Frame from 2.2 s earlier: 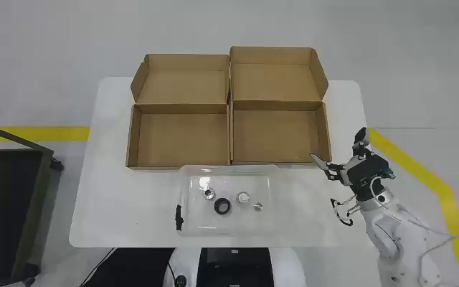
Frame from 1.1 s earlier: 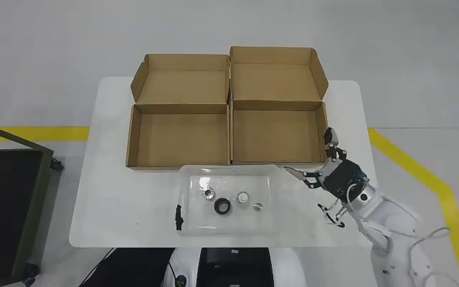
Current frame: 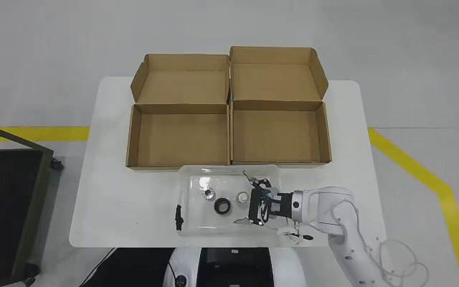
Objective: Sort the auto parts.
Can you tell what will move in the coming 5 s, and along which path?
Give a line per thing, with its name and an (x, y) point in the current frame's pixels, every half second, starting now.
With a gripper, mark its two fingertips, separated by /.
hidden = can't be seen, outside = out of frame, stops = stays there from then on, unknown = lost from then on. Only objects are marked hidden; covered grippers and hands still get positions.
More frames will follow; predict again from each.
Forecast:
white spray bottle: (243, 199) (243, 199) (243, 197) (241, 191) (240, 174) (253, 152) (271, 140) (255, 139) hidden hidden hidden
robot's right gripper: (235, 224)/(243, 173) (237, 222)/(245, 175) (237, 203)/(239, 189) (237, 199)/(239, 184) (226, 186)/(231, 169) (246, 158)/(253, 138) (269, 150)/(277, 128) (246, 149)/(254, 131) (238, 138)/(246, 126) (239, 133)/(246, 123) (239, 137)/(246, 127)

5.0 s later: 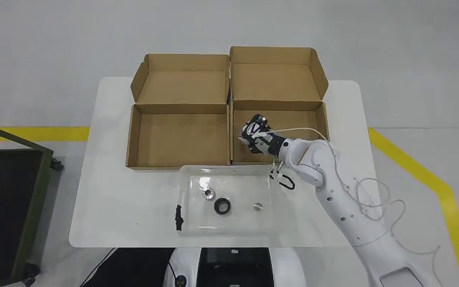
small metal part with yellowish base: (257, 207) (257, 207) (257, 207) hidden hidden (257, 207) (257, 207) (257, 207) (253, 203) (243, 187) (230, 167)
robot's right gripper: (239, 137)/(246, 127) (235, 145)/(261, 110) (236, 182)/(257, 135) (249, 212)/(259, 163) (257, 223)/(263, 174) (256, 223)/(257, 183) (254, 219)/(254, 192) (254, 211)/(254, 201) (248, 208)/(248, 200) (237, 187)/(239, 179) (221, 175)/(225, 165)

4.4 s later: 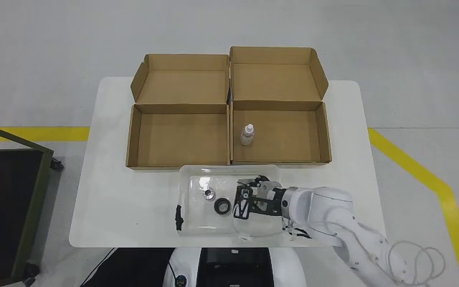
small metal part with yellowish base: (246, 191) (232, 171) (223, 154) (229, 146) (235, 135) (246, 127) (262, 130) (271, 136) hidden hidden hidden
robot's right gripper: (240, 191)/(241, 183) (225, 178)/(228, 169) (221, 153)/(226, 142) (226, 149)/(234, 135) (230, 145)/(237, 132) (242, 128)/(248, 120) (265, 130)/(271, 124) (267, 139)/(272, 133) (262, 141)/(266, 136) (253, 150)/(270, 122) (252, 153)/(277, 113)

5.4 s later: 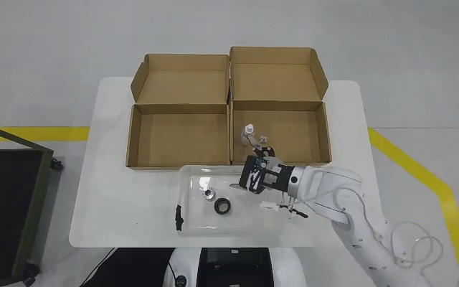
black cylindrical part: (222, 206) (222, 206) (222, 206) (222, 206) (220, 205) (216, 202) (213, 192) (208, 176) (212, 166) (219, 153) (213, 142)
robot's right gripper: (231, 188)/(247, 138) (220, 218)/(228, 166) (218, 225)/(222, 179) (218, 223)/(222, 185) (216, 216)/(217, 195) (213, 212)/(215, 190) (207, 204)/(210, 180) (200, 186)/(206, 158) (204, 186)/(213, 152) (216, 170)/(227, 134) (204, 138)/(213, 109)

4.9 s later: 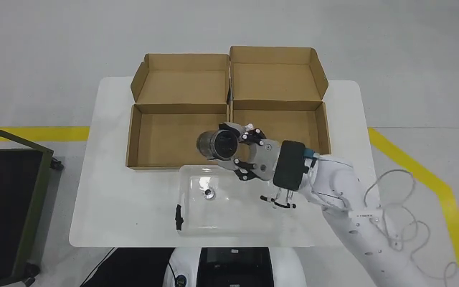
black cylindrical part: (217, 145) (202, 134) (200, 136) (190, 148) (186, 152) stops
robot's right gripper: (211, 157)/(221, 126) (194, 148)/(203, 117) (194, 147)/(203, 117) (193, 153)/(203, 126) (177, 160)/(185, 140) stops

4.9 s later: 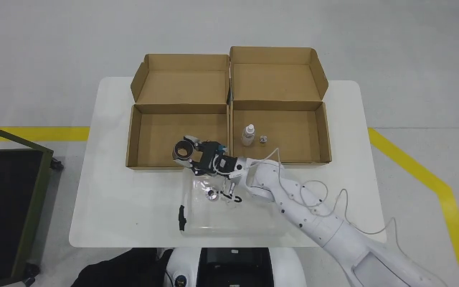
black cylindrical part: (183, 151) (188, 145) (193, 142) (197, 141) (202, 140) hidden hidden hidden hidden (207, 148) (207, 148)
robot's right gripper: (175, 159)/(184, 139) (177, 154)/(186, 132) (185, 147)/(194, 126) (193, 149)/(202, 131) (196, 146)/(205, 130) (196, 149)/(205, 133) (185, 156)/(205, 118) (177, 184)/(194, 134) (190, 212)/(199, 160) (200, 222)/(204, 173) (205, 220)/(209, 174)

